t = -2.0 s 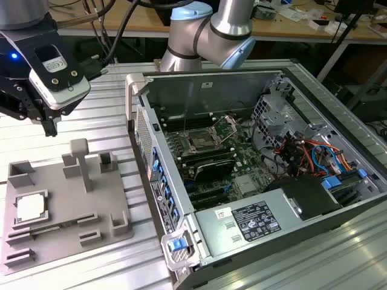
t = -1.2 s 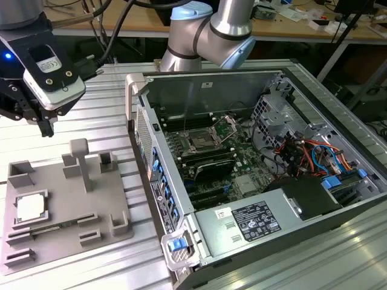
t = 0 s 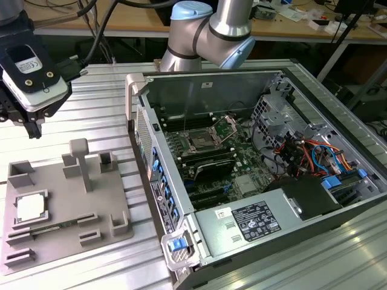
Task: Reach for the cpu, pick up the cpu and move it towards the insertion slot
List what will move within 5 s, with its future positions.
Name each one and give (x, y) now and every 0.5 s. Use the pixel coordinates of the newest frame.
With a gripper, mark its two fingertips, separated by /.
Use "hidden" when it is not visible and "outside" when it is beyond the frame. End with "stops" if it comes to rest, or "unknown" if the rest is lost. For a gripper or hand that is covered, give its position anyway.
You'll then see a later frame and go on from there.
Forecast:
gripper: (38, 136)/(38, 136) (34, 137)/(33, 137) (28, 138)/(27, 138) (21, 138)/(20, 139) (21, 139)/(9, 140) (23, 139)/outside (23, 143)/outside (24, 150)/outside (22, 159)/outside (24, 164)/outside (26, 166)/outside

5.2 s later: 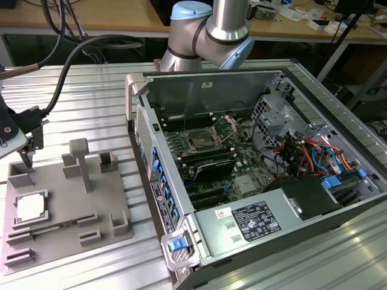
gripper: (27, 166)/outside (30, 165)/outside (30, 165)/outside (30, 166)/outside (31, 167)/outside (31, 168)/outside (32, 169)/outside (32, 170)/outside stops

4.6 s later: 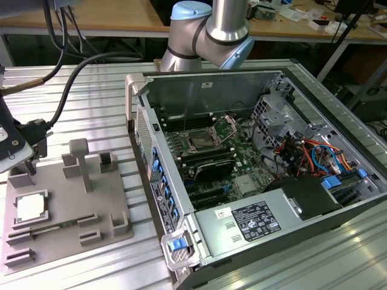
gripper: (33, 172)/outside (34, 173)/outside (35, 174)/outside (35, 175)/outside (35, 175)/outside (36, 176)/outside (36, 177)/outside (37, 178)/outside (37, 178)/outside stops

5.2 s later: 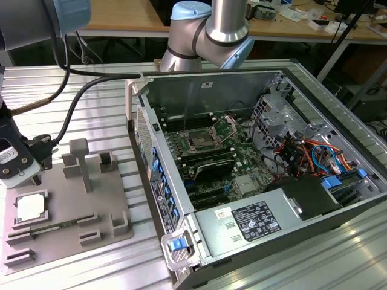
gripper: (39, 182)/(0, 190) (39, 183)/(0, 191) (39, 184)/(1, 192) (40, 184)/(1, 192) (40, 185)/(2, 193) (40, 186)/(2, 194) stops

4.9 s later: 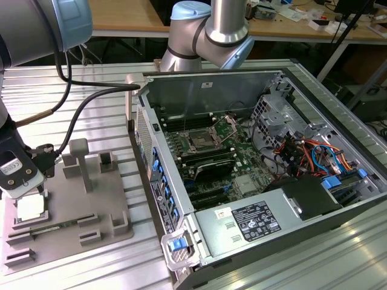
gripper: (41, 189)/(4, 197) (41, 189)/(4, 197) (42, 189)/(4, 197) (43, 192)/(6, 200) (44, 197)/(7, 205) (44, 197)/(7, 206) (44, 197)/(7, 206) (45, 200)/(9, 209) (46, 203)/(11, 211) stops

